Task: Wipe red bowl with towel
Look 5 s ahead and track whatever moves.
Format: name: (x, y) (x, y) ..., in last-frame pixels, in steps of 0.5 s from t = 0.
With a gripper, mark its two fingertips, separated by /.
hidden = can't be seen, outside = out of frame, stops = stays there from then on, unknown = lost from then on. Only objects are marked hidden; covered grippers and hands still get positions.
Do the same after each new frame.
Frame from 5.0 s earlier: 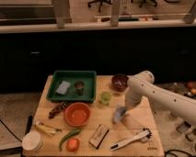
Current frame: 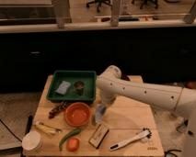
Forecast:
light blue towel: (100, 113) (99, 114) (98, 114) (97, 115) (96, 116) (94, 116) (91, 117) (88, 117) (84, 114) (76, 114) (73, 118)
robot's right gripper: (106, 107)/(106, 106) (105, 108)/(104, 107) (104, 109)/(103, 108) (103, 109)/(103, 108) (103, 109)/(102, 108) (103, 110)/(102, 109) (97, 111)/(96, 110) (94, 110)/(93, 110) (89, 107)/(88, 106) (81, 107)/(80, 106) (77, 110)/(76, 110)

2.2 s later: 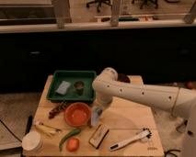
light blue towel: (96, 116) (93, 117) (90, 117) (87, 116) (81, 114) (74, 115) (76, 118) (83, 116) (80, 111) (74, 115) (78, 119)
robot's right gripper: (103, 110)/(102, 109) (99, 110)/(99, 110) (96, 111)/(95, 110) (92, 109)/(91, 108) (86, 107)/(85, 106) (78, 107)/(77, 106) (78, 112)/(77, 111) (88, 109)/(87, 109) (85, 103)/(84, 102) (77, 107)/(76, 106) (81, 112)/(80, 112)

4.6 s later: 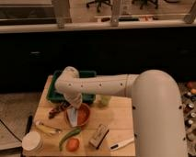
light blue towel: (73, 116) (80, 120) (77, 118) (74, 116) (75, 115) (82, 117) (84, 114) (77, 115) (77, 118) (84, 113) (80, 112)
robot's right gripper: (76, 108)/(75, 108) (84, 112)/(82, 111) (89, 106)/(88, 106) (79, 103)/(78, 103) (76, 111)/(75, 111) (85, 112)/(84, 112) (90, 106)/(89, 105) (78, 106)/(77, 106) (80, 110)/(79, 110) (88, 105)/(87, 105) (83, 104)/(82, 104)

